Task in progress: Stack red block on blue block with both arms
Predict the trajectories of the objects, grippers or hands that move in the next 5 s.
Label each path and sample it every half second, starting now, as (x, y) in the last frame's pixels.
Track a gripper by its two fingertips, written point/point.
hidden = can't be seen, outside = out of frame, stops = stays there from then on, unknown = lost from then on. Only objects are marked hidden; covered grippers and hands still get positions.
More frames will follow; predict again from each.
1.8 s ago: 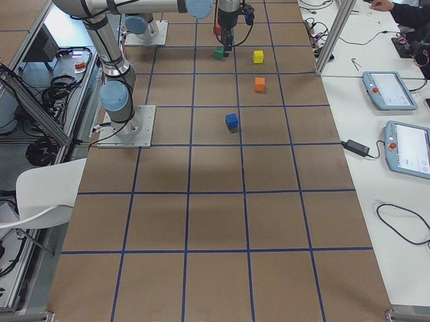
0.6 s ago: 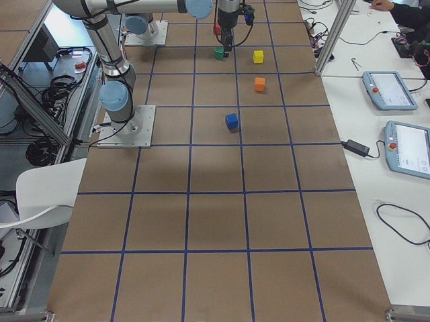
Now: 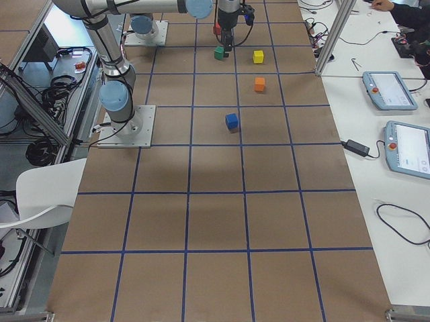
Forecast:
red block: (218, 29) (218, 29) (218, 29) (218, 29) (221, 28) (230, 27) (233, 34) (232, 49) (230, 64) (230, 69) (230, 70)
robot's left gripper: outside (227, 6)/(224, 14) (223, 18)/(219, 25) (220, 22)/(217, 29) (219, 25)/(217, 30) (229, 20)/(228, 25) (238, 30)/(237, 35) (234, 51)/(234, 56) (231, 62)/(230, 67) (234, 58)/(232, 67) (242, 30)/(239, 38)
robot's right gripper: (223, 44)/(226, 57) (223, 44)/(226, 57) (223, 44)/(226, 57) (223, 44)/(226, 57) (223, 44)/(226, 57) (223, 44)/(226, 57) (223, 44)/(226, 57) (224, 44)/(226, 57) (225, 45)/(227, 58) (227, 47)/(228, 61) (230, 52)/(231, 66)

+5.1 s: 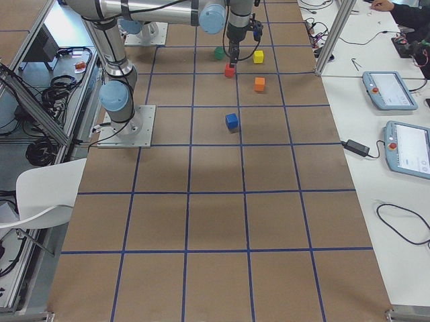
red block: (230, 70) (230, 70) (230, 70) (230, 70) (230, 70) (230, 70) (230, 70) (230, 70) (232, 72) (235, 73) (237, 81)
robot's left gripper: (243, 23)/(240, 31) outside/(231, 0) outside stops
robot's right gripper: (231, 54)/(231, 67) (239, 50)/(238, 63) (239, 49)/(238, 61) (238, 53)/(237, 65) (236, 59)/(235, 70) (234, 62)/(232, 74) (233, 63)/(230, 74) (231, 66)/(230, 73) (234, 60)/(232, 67) (239, 64)/(237, 71) (238, 75)/(238, 83)

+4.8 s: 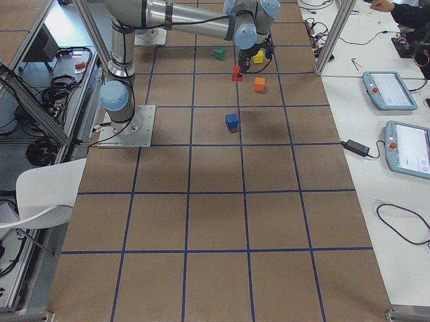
red block: (237, 74) (236, 94) (234, 105) (233, 110) (234, 112) (234, 114) stops
robot's right gripper: (239, 70)/(239, 77) (236, 91)/(238, 100) (235, 102)/(238, 111) (233, 104)/(236, 113) (235, 107)/(238, 116) (234, 109)/(237, 117) (233, 110)/(236, 118) (232, 110)/(235, 119) (233, 105)/(238, 120) (238, 94)/(244, 109) (239, 64)/(242, 79)

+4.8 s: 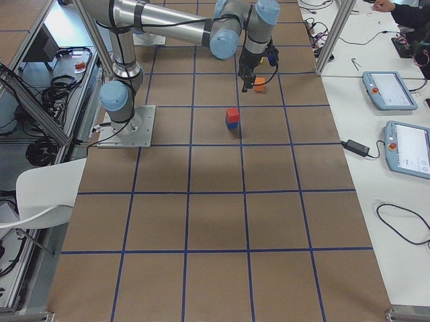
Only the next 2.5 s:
robot's right gripper: (240, 77)/(244, 92) (236, 54)/(239, 68) (235, 56)/(237, 70) (233, 46)/(233, 60) (230, 45)/(228, 57) (231, 44)/(228, 57)

